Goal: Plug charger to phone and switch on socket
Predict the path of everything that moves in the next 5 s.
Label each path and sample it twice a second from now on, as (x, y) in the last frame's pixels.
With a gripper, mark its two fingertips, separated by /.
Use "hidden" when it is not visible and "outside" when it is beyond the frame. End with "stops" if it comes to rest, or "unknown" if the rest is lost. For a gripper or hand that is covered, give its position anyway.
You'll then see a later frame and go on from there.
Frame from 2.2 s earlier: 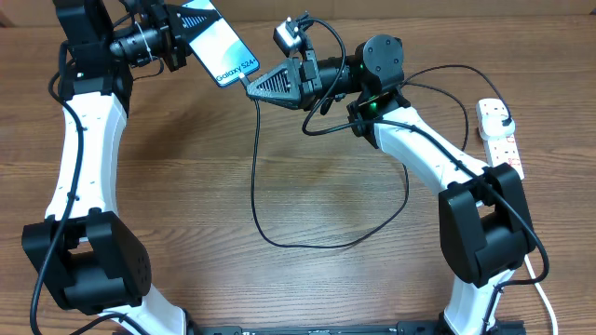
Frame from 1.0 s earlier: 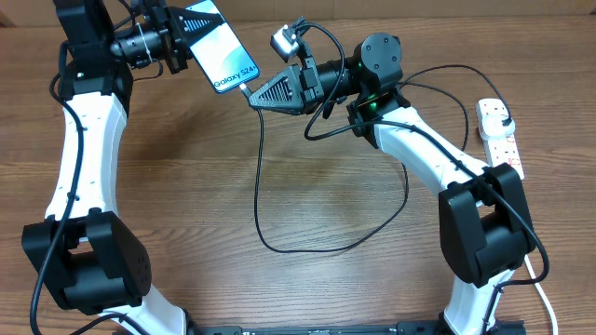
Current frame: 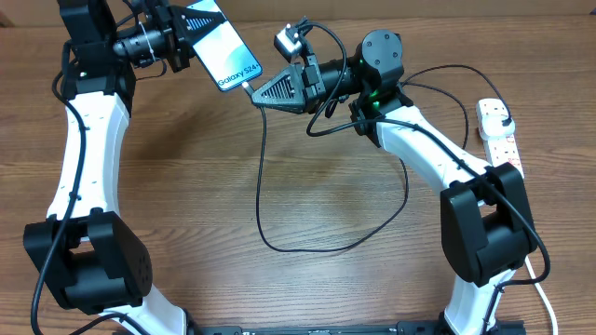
Galaxy smartphone with blue screen: (223, 44) (230, 44) (222, 47) (217, 68) (246, 110) (275, 153) (280, 160) (280, 161) (282, 163) stops
black charger cable plug: (250, 91) (256, 91) (248, 92) (239, 111) (261, 150) (282, 189) (284, 197) (285, 199) stops
robot's left gripper: (222, 20)/(222, 20) (230, 19)/(230, 18) (234, 21)/(234, 20) (205, 31)/(205, 31) (237, 95)/(237, 94) (286, 148)/(286, 148) (283, 146)/(288, 144) (283, 148)/(289, 145) (273, 153)/(288, 146) (260, 159)/(281, 149) (211, 133)/(264, 129)
robot's right gripper: (258, 98)/(258, 98) (262, 94)/(262, 94) (264, 96)/(264, 97) (290, 78)/(298, 108) (347, 153)/(384, 172) (351, 150)/(389, 168) (351, 149)/(389, 167) (351, 149)/(389, 167) (351, 149)/(389, 167) (351, 149)/(389, 167) (349, 143)/(386, 161)

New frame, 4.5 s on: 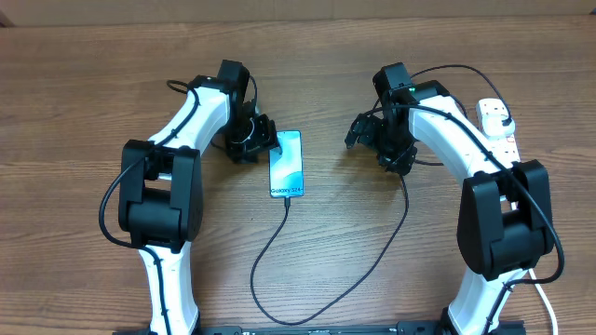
robot's left gripper: (258, 160)/(280, 150) (210, 132)/(264, 129) (204, 137)/(259, 134) stops
robot's right gripper: (351, 149)/(388, 167) (349, 143)/(386, 161) (369, 107)/(408, 127) (553, 73)/(592, 106) (525, 105)/(558, 127) (483, 113)/(516, 130) (483, 122)/(518, 139) (482, 122)/(514, 139) (474, 121)/(507, 134) stops

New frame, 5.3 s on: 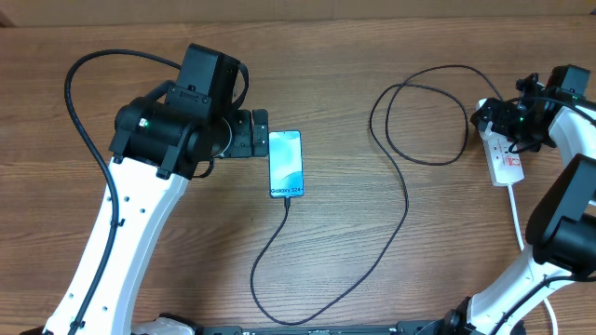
robot's right gripper: (473, 122)/(510, 134) (477, 121)/(515, 135) (475, 122)/(512, 135) (472, 121)/(507, 135) (473, 121)/(507, 136) (478, 124)/(513, 139) (476, 121)/(511, 135) (476, 123)/(511, 137) (476, 123)/(510, 137) (472, 124)/(506, 138) (457, 130)/(491, 148)

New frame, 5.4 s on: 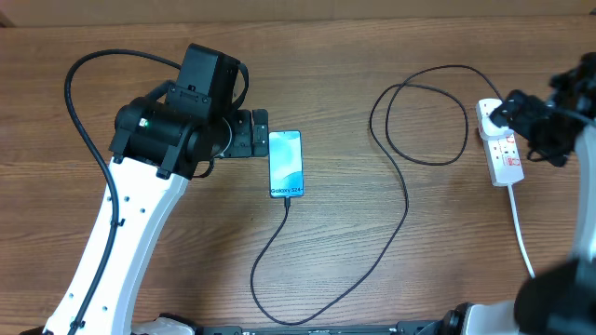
robot's left gripper: (204, 137)/(259, 134) (204, 137)/(259, 134) (204, 137)/(259, 134) (204, 137)/(259, 134) (204, 137)/(259, 134) (204, 137)/(259, 134) (195, 138)/(249, 134) (165, 155)/(213, 150) (166, 197)/(208, 192) (155, 196)/(205, 196) (155, 196)/(205, 196)
robot's right gripper: (493, 120)/(536, 145) (509, 122)/(559, 150) stops

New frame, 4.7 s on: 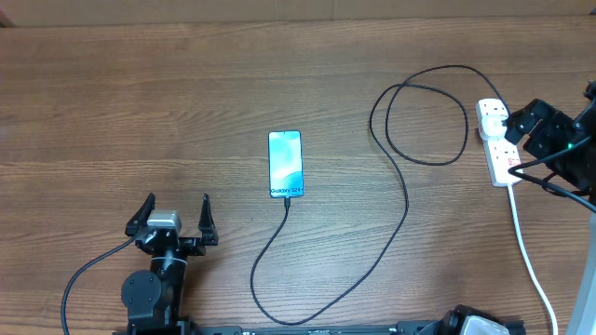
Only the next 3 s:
robot's right gripper: (508, 124)/(557, 152) (508, 124)/(557, 152) (507, 87)/(554, 108) (437, 173)/(478, 176) (434, 185)/(475, 189) stops

